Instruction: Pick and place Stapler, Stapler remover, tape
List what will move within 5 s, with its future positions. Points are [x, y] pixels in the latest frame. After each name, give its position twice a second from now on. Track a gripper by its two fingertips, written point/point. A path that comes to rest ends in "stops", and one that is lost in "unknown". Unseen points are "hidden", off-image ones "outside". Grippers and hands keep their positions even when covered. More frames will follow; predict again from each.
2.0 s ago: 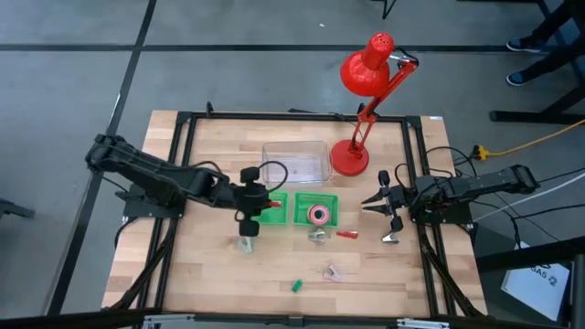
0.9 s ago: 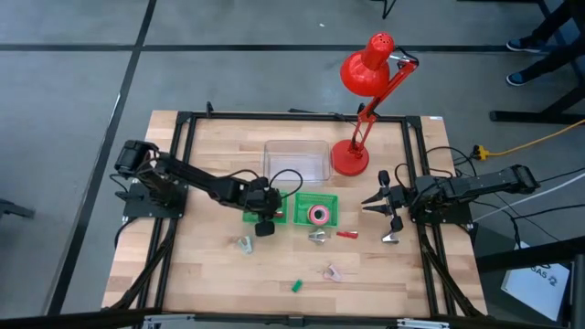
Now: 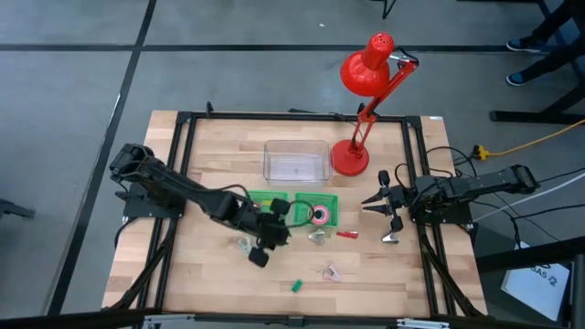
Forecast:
robot's left gripper: [291, 236]/[289, 242] [293, 246]/[292, 253] [299, 261]/[300, 267] [298, 274]/[303, 284] [294, 278]/[302, 288] [309, 289]/[315, 299] [302, 291]/[309, 301] [294, 284]/[302, 294] [284, 265]/[292, 275] [278, 255]/[287, 265] [273, 257]/[283, 264]

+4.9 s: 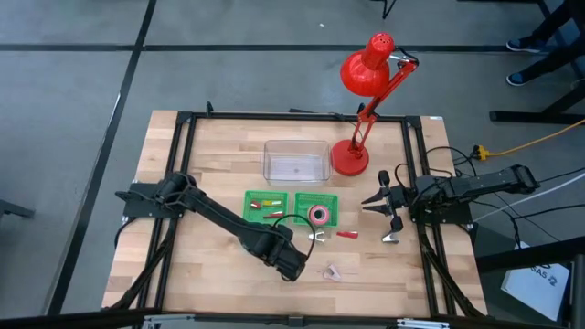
robot's left gripper: [273, 257]/[284, 264] [272, 261]/[283, 267] [277, 261]/[281, 263] [285, 265]/[288, 267] [288, 250]/[291, 253] [272, 212]/[274, 215] [275, 194]/[276, 198] [273, 208]/[273, 211] [276, 202]/[276, 210] [277, 192]/[277, 202] [277, 198]/[278, 207]

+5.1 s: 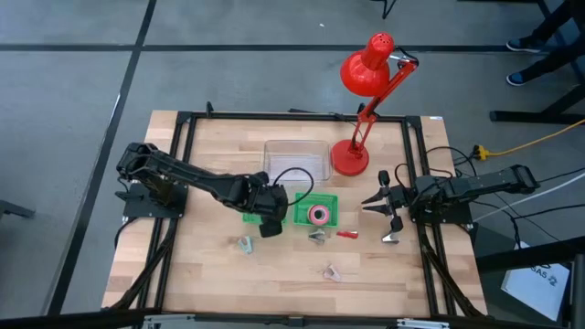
robot's left gripper: [276, 201]/[278, 210] [276, 213]/[281, 221] [297, 226]/[300, 235] [277, 245]/[279, 254] [254, 253]/[261, 258] [247, 248]/[256, 250] [243, 245]/[252, 247] [248, 243]/[256, 244] [245, 243]/[253, 244] [252, 241]/[254, 241] [248, 242]/[258, 245]

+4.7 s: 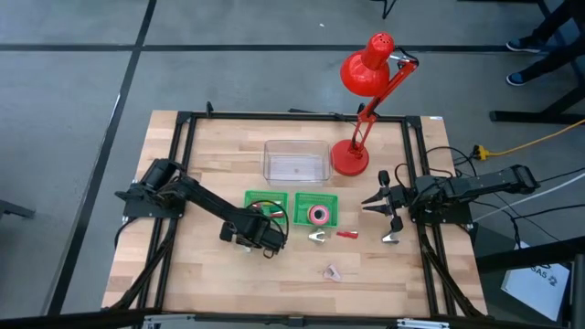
robot's left gripper: [251, 241]/[255, 242] [248, 244]/[257, 247] [248, 244]/[256, 246] [248, 244]/[256, 246] [251, 244]/[255, 245] [257, 250]/[259, 250] [283, 242]/[285, 242] [302, 191]/[303, 193] [298, 160]/[297, 162] [294, 156]/[294, 158] [293, 155]/[292, 157]

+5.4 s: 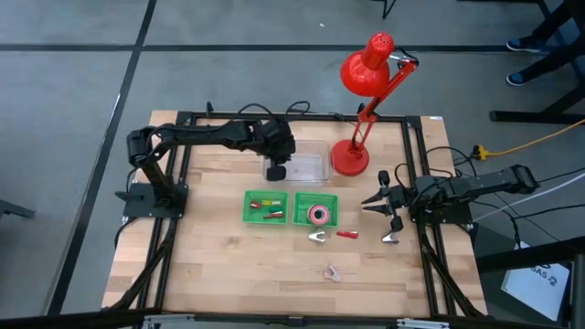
robot's left gripper: [290, 157]/[290, 160] [286, 157]/[286, 159] [286, 161]/[286, 164] [284, 160]/[284, 162] [285, 150]/[286, 157] [278, 148]/[281, 157] [288, 150]/[291, 159] [296, 173]/[299, 184] [294, 176]/[300, 186] [288, 181]/[294, 190] [287, 183]/[294, 191]

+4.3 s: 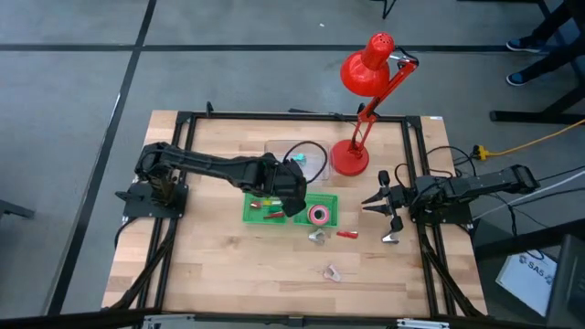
robot's left gripper: [288, 179]/[294, 188] [287, 183]/[294, 191] [287, 187]/[294, 195] [292, 202]/[296, 212] [297, 208]/[297, 219] [307, 218]/[306, 230] [297, 217]/[296, 228] [279, 216]/[279, 227] [242, 180]/[244, 190] [245, 163]/[248, 172] [240, 167]/[241, 177]
robot's right gripper: [363, 208]/[362, 203] [366, 219]/[364, 214] [366, 219]/[364, 214] [366, 219]/[364, 214] [364, 212]/[363, 208] [362, 196]/[362, 191] stops

